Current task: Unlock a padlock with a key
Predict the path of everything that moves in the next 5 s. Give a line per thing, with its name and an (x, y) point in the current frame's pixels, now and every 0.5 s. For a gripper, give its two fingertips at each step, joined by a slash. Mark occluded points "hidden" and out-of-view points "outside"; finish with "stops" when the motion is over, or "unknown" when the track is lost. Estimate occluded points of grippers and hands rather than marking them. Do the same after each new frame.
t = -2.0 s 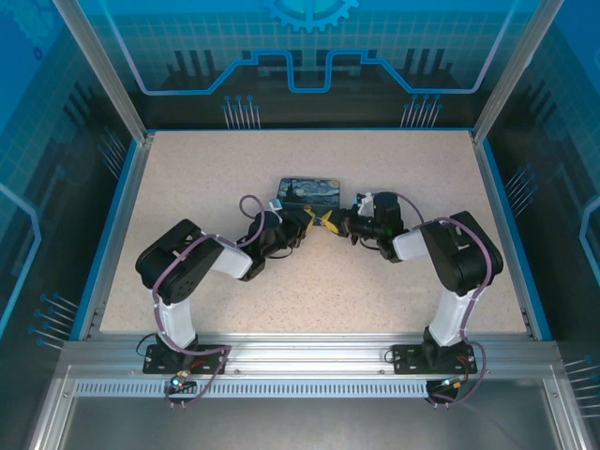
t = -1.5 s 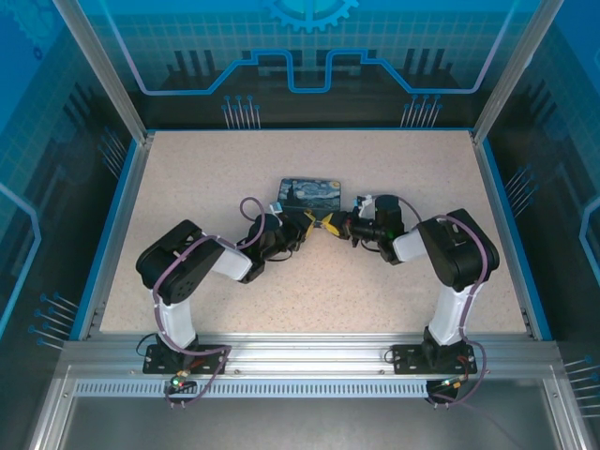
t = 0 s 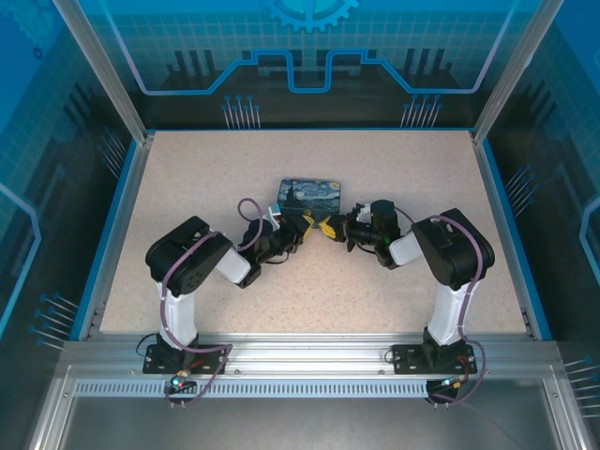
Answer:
Starry Night tin box: (308, 202) (309, 200) (307, 198) (307, 199) (308, 199) (313, 202) (318, 208) stops
robot's left gripper: (312, 219)/(312, 218) (311, 218)/(312, 217) (310, 215)/(310, 214) (309, 217)/(310, 215) (309, 218)/(309, 217) (313, 222)/(313, 221) (315, 228)/(315, 227) (316, 229)/(317, 227) stops
robot's right gripper: (323, 221)/(323, 221) (322, 218)/(322, 218) (321, 214)/(321, 214) (317, 217)/(317, 217) (317, 219)/(317, 219) (316, 211)/(321, 229) (325, 212)/(335, 228) (327, 225)/(341, 225) (325, 236)/(339, 231) (325, 238)/(336, 233) (328, 235)/(330, 234)

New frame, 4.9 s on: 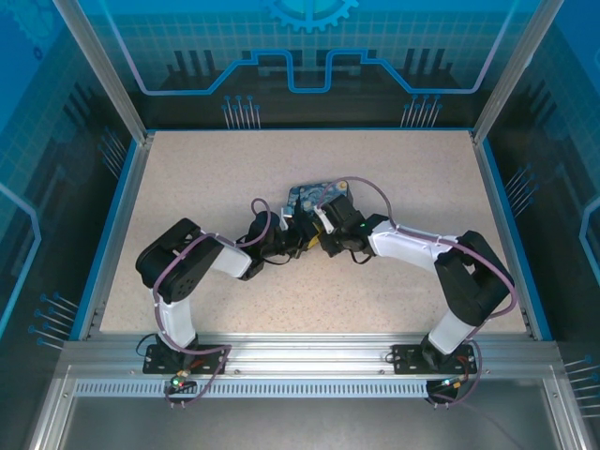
robot's right gripper: (327, 236)/(331, 234) (328, 239)/(328, 239) (326, 230)/(335, 229) (335, 242)/(343, 237) (328, 243)/(336, 238) (325, 239)/(331, 235) (328, 237)/(328, 237) (328, 238)/(328, 237) (327, 234)/(328, 234) (327, 230)/(339, 231) (328, 229)/(339, 232)

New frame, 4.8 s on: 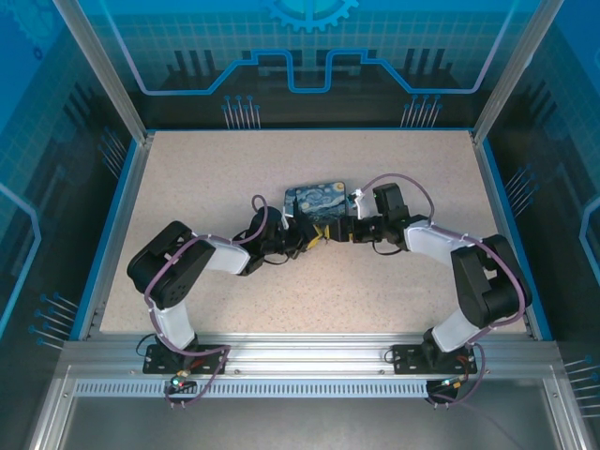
robot's left gripper: (319, 231)/(320, 230) (314, 241)/(320, 236) (307, 241)/(318, 232) (299, 240)/(318, 226) (279, 218)/(302, 204) (265, 206)/(290, 192) (263, 205)/(289, 192) (263, 205)/(289, 192) (265, 207)/(292, 195) (261, 208)/(291, 200) (261, 213)/(292, 208)
robot's right gripper: (328, 228)/(340, 230) (328, 227)/(339, 230) (326, 222)/(338, 225) (326, 212)/(338, 216) (329, 226)/(339, 227) (324, 225)/(334, 225) (322, 228)/(332, 228) (324, 228)/(329, 228) (326, 229)/(327, 229) stops

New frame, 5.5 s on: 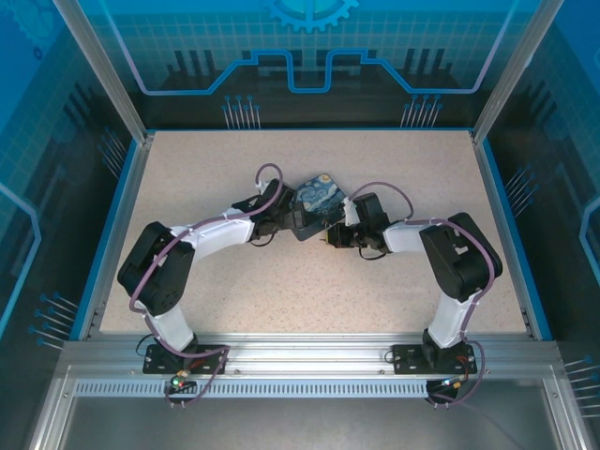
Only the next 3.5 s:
small blue padlock: (330, 231) (332, 230) (334, 228) (335, 223) (337, 217) (349, 215) (360, 218) (363, 220)
small metal key: (323, 240) (326, 239) (329, 236) (331, 232) (334, 226) (343, 223) (351, 225) (353, 227)
robot's left gripper: (263, 214)/(294, 210) (270, 214)/(301, 210) (273, 215)/(303, 210) (275, 215)/(304, 210) (278, 214)/(308, 209) (279, 214)/(308, 209) (274, 217)/(305, 214) (223, 195)/(258, 188)
robot's right gripper: (330, 234)/(332, 234) (329, 233)/(331, 233) (335, 225)/(336, 226) (336, 219)/(337, 220) (339, 215)/(339, 215) (346, 210)/(346, 211) (366, 203)/(379, 222) (398, 188)/(421, 207)

